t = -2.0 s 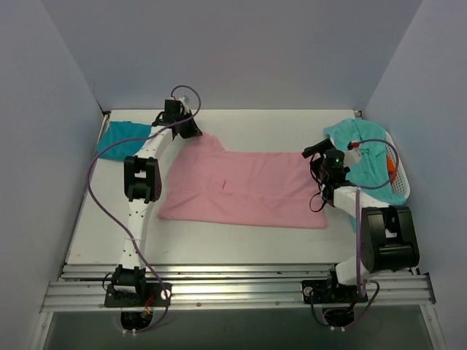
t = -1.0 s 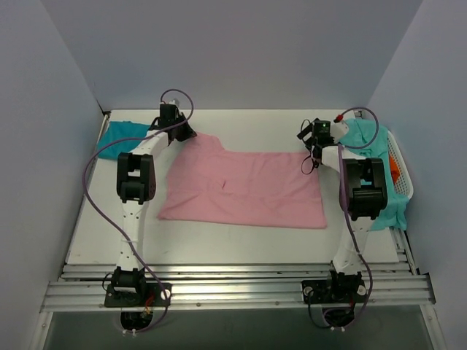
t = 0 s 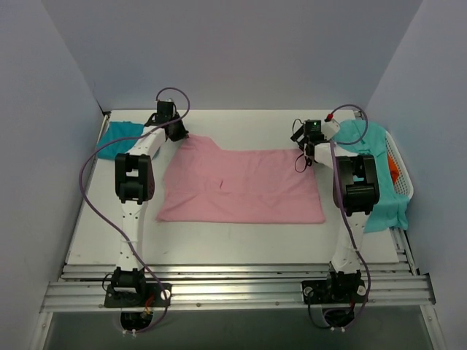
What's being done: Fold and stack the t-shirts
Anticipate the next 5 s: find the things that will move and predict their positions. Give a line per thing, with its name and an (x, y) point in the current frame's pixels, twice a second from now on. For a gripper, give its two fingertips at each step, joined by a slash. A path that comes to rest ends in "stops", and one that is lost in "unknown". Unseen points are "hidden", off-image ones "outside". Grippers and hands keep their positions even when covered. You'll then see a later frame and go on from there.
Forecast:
pink t-shirt: (237, 184) (236, 182) (236, 182) (238, 182) (240, 182) (241, 185) (243, 192) (244, 195) (244, 196) (245, 195) (247, 190)
robot's left gripper: (187, 136)/(187, 136) (187, 136)/(187, 136) (187, 137)/(187, 137) (185, 133)/(185, 133) (185, 140)/(185, 140) (180, 152)/(180, 152) (183, 176)/(183, 176) (166, 215)/(190, 209) (165, 218)/(187, 207) (174, 223)/(194, 211) (186, 195)/(186, 195)
robot's right gripper: (298, 139)/(314, 153) (303, 147)/(304, 148) (303, 146)/(304, 147) (306, 136)/(307, 137) (309, 145)/(310, 146) (313, 153)/(314, 154) (317, 171)/(318, 172) (317, 178)/(333, 198) (304, 170)/(321, 189) (306, 167)/(324, 187) (308, 166)/(326, 185)

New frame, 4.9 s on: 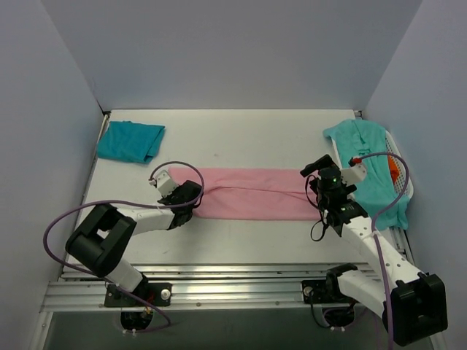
pink t-shirt: (246, 194) (252, 176) (261, 165) (257, 169) (255, 171) (255, 171) (255, 171) (254, 169) (237, 169) (229, 170) (229, 170)
robot's left gripper: (183, 201)/(185, 199) (193, 163)/(193, 163) (220, 123)/(232, 118) (174, 95)/(190, 87) (218, 191)/(238, 186) (250, 219)/(269, 212) (266, 218)/(283, 211) (274, 214)/(274, 214) (209, 208)/(209, 208) (185, 216)/(204, 204) (192, 234)/(212, 223)
robot's right gripper: (308, 166)/(326, 185) (309, 165)/(327, 185) (310, 161)/(327, 181) (307, 160)/(325, 179) (308, 160)/(326, 179) (315, 163)/(332, 183) (315, 165)/(333, 185) (316, 165)/(334, 186) (301, 167)/(320, 185) (262, 197)/(285, 207) (252, 218)/(272, 226)

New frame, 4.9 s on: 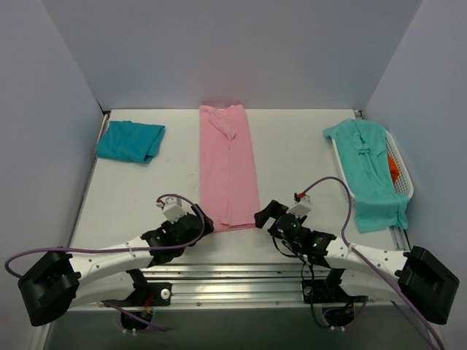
pink t-shirt: (229, 170) (229, 170) (229, 170) (230, 171) (232, 172) (229, 164) (226, 155) (225, 150) (228, 145) stops
robot's left gripper: (191, 231)/(211, 221) (198, 230)/(216, 220) (200, 230)/(211, 223) (206, 227)/(206, 227) (204, 226)/(204, 226) (198, 206)/(198, 206) (194, 175)/(194, 175) (201, 155)/(201, 155) (192, 138)/(206, 128) (177, 148)/(192, 137) (192, 187)/(207, 174)
robot's right gripper: (255, 215)/(276, 224) (241, 214)/(257, 221) (254, 222)/(255, 222) (256, 223)/(258, 224) (264, 222)/(265, 222) (256, 203)/(257, 203) (251, 174)/(253, 175) (246, 156)/(247, 157) (251, 144)/(258, 148) (264, 148)/(286, 160) (258, 182)/(279, 193)

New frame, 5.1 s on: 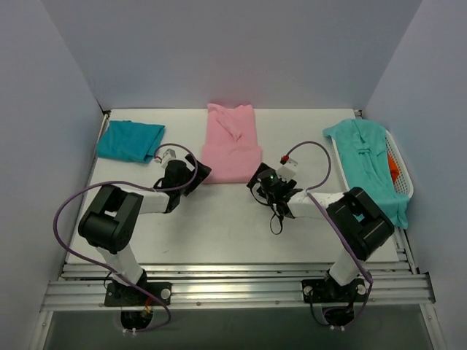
pink t-shirt: (231, 146) (231, 146) (231, 147) (232, 147) (232, 152) (227, 165) (226, 166) (223, 163) (226, 151) stops
robot's left gripper: (196, 183)/(210, 170) (198, 180)/(212, 167) (202, 182)/(213, 169) (211, 185)/(211, 185) (208, 188)/(208, 188) (207, 194)/(207, 194) (201, 184)/(201, 184) (195, 162)/(195, 162) (190, 116)/(203, 104) (174, 135)/(189, 121) (210, 193)/(222, 176)
robot's right gripper: (253, 180)/(273, 192) (245, 171)/(260, 180) (250, 176)/(252, 178) (250, 177)/(252, 178) (253, 182)/(254, 183) (252, 196)/(253, 196) (250, 172)/(251, 172) (244, 162)/(246, 162) (243, 115)/(262, 127) (254, 118)/(276, 131) (277, 145)/(299, 161)

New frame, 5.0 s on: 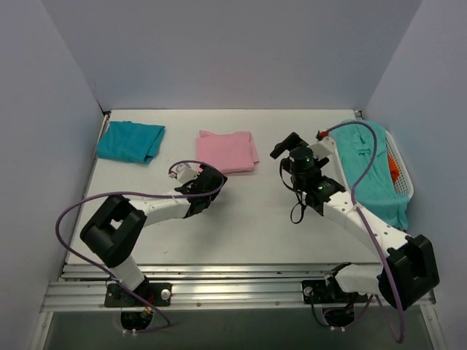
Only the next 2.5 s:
pink t-shirt: (226, 153) (226, 153) (226, 147) (208, 137) (162, 132) (140, 147)
folded dark teal t-shirt: (131, 141) (131, 141) (131, 141) (131, 142) (131, 143) (123, 151)
robot's left gripper: (210, 193)/(222, 176) (209, 185)/(215, 165) (207, 164)/(208, 158) (188, 129)/(188, 129) (140, 121)/(140, 121) (101, 149)/(105, 140)
robot's right gripper: (277, 145)/(299, 161) (288, 144)/(308, 161) (289, 145)/(310, 162) (295, 144)/(315, 162) (295, 145)/(314, 163) (290, 146)/(309, 163)

